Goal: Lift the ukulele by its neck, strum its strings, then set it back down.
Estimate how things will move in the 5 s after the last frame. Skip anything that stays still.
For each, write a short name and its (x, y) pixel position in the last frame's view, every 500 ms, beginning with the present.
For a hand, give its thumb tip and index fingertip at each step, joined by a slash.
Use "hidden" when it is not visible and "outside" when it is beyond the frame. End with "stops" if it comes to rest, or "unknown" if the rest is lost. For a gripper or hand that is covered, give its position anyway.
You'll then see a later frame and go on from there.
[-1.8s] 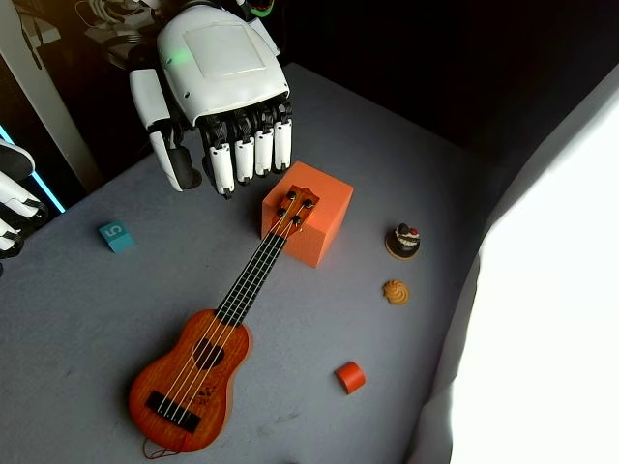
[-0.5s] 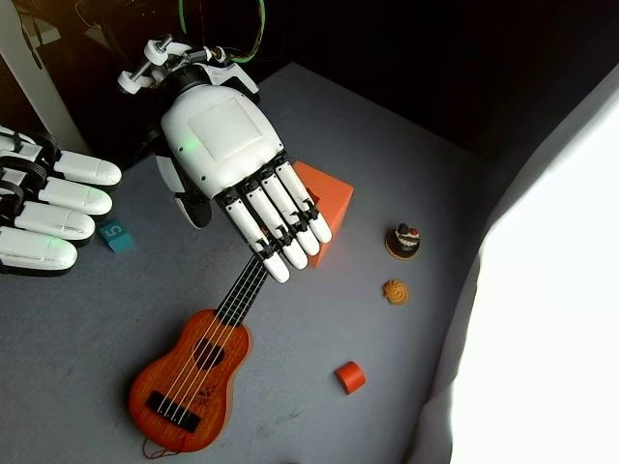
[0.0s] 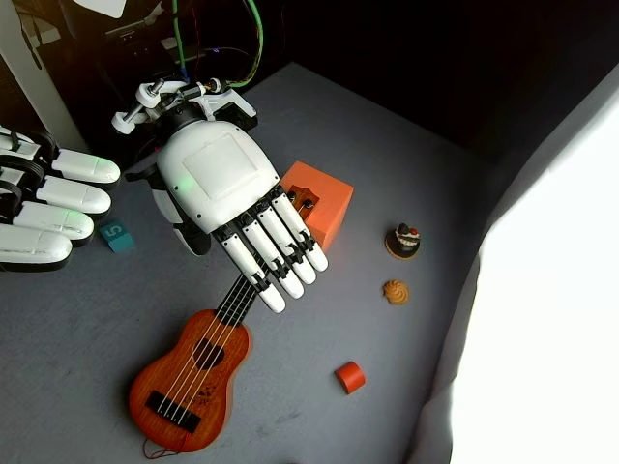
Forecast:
wooden ukulele: (213, 340) (213, 340) (213, 340) (213, 340) (211, 338) (208, 334) (193, 323) (173, 310) (155, 293) (142, 284) (142, 281)
left robot hand: (46, 158)/(119, 173) (46, 162)/(121, 182) (47, 161)/(121, 180) (48, 160)/(122, 179) (48, 160)/(121, 178) (48, 160)/(121, 177) (48, 160)/(122, 175) (40, 164)/(117, 182) (14, 230)/(81, 311) (20, 240)/(100, 334) (32, 219)/(117, 302)
right robot hand: (202, 254)/(280, 310) (216, 269)/(287, 326) (225, 279)/(297, 334) (232, 288)/(305, 342) (233, 289)/(302, 339) (237, 285)/(279, 315) (233, 271)/(250, 288) (221, 254)/(236, 278) (209, 229)/(227, 266) (201, 214)/(222, 262) (203, 212)/(223, 261)

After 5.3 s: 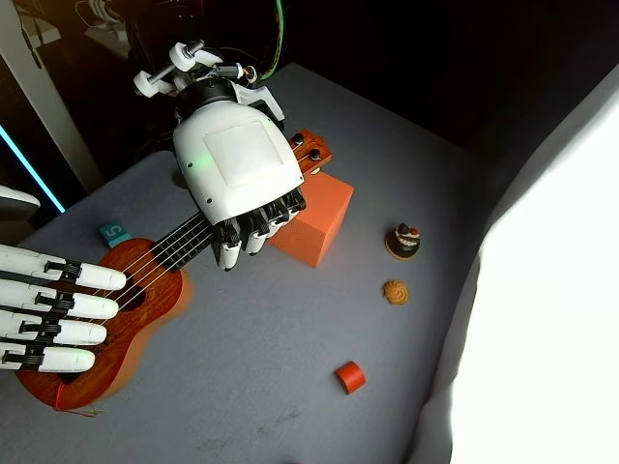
wooden ukulele: (143, 280) (150, 284) (153, 280) (153, 266) (148, 271) (161, 285) (158, 284) (167, 282) (176, 285) (176, 288) (165, 298)
left robot hand: (39, 204)/(126, 280) (48, 196)/(136, 272) (51, 193)/(137, 273) (47, 165)/(135, 241) (45, 152)/(135, 221) (25, 164)/(111, 243) (4, 171)/(72, 258) (4, 171)/(73, 259) (7, 171)/(78, 257) (9, 171)/(81, 255) (12, 171)/(84, 253)
right robot hand: (205, 212)/(224, 261) (211, 214)/(230, 263) (210, 213)/(229, 262) (214, 211)/(234, 260) (215, 211)/(235, 261) (215, 211)/(236, 263) (217, 209)/(237, 261) (213, 205)/(236, 254) (206, 211)/(232, 253) (200, 217)/(225, 255) (187, 233)/(213, 264)

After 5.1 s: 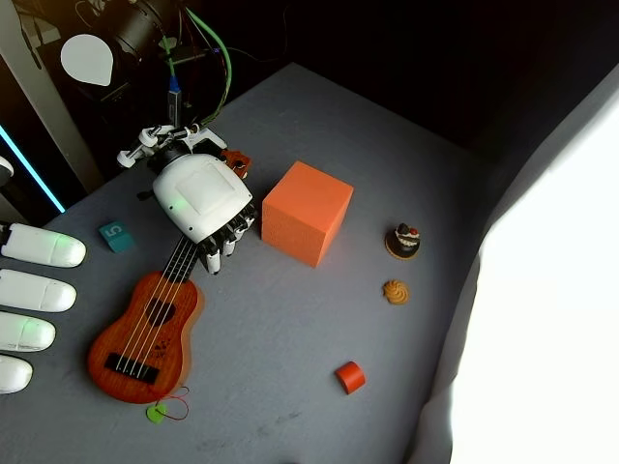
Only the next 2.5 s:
wooden ukulele: (162, 301) (161, 309) (160, 316) (160, 323) stops
left robot hand: (13, 171)/(85, 252) (14, 171)/(87, 252) (15, 172)/(89, 251) (16, 172)/(91, 250) (16, 170)/(93, 248) (19, 169)/(35, 261)
right robot hand: (185, 237)/(210, 266) (176, 254)/(218, 288) (167, 271)/(226, 311) (155, 285)/(234, 330) (130, 282)/(240, 339) (136, 243)/(221, 265)

